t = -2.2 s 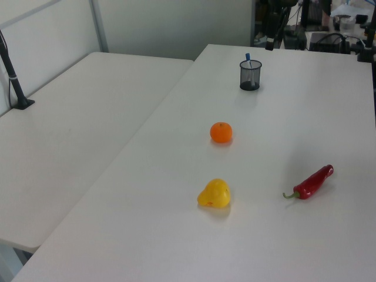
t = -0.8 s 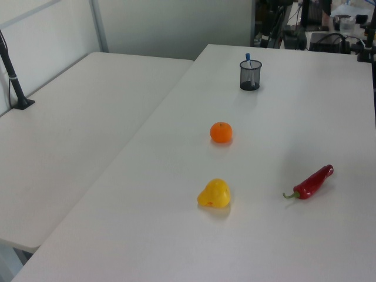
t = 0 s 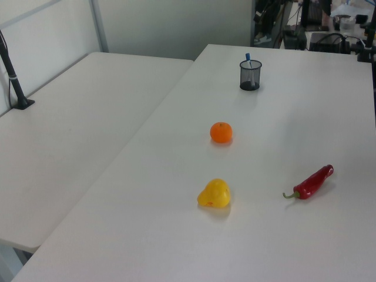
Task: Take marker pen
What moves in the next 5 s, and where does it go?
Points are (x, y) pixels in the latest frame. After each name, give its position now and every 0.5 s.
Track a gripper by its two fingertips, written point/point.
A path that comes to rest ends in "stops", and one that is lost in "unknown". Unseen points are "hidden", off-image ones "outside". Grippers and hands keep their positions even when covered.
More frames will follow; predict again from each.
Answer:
white marker pen with blue cap: (250, 70) (250, 70) (250, 70) (250, 70) (250, 70) (250, 70) (250, 70) (250, 70) (250, 68) (249, 60) (246, 42)
gripper: (270, 14)/(257, 21) (276, 6)/(260, 12) (268, 15)/(252, 18) (261, 30)/(247, 33) (259, 44)/(246, 48) (257, 51)/(245, 55) (257, 54)/(245, 58) (249, 53)/(246, 54) (249, 53)/(246, 54) (247, 46)/(244, 47) (246, 24)/(243, 25)

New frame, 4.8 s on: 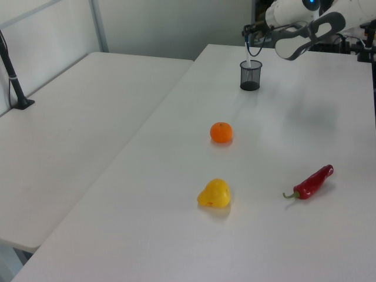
white marker pen with blue cap: (247, 51) (244, 29) (240, 21) (246, 38) (262, 66) (277, 88) (275, 116) (274, 137) (272, 145) (270, 148) (270, 150)
gripper: (247, 35)/(244, 36) (245, 9)/(242, 9) outside (238, 17)/(235, 17) (246, 53)/(243, 54) (253, 81)/(252, 82) (252, 111)/(251, 113) (251, 133)/(250, 135) (249, 140)/(248, 142) (250, 136)/(248, 144) (248, 123)/(244, 135)

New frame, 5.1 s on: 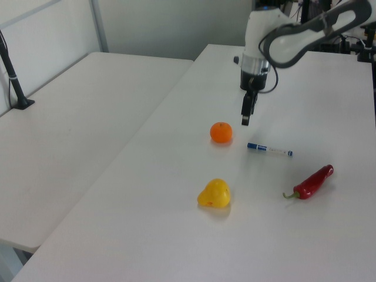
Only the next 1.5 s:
gripper: (250, 115)/(245, 126) (277, 56)/(267, 63) (291, 32)/(279, 37) (280, 31)/(271, 37)

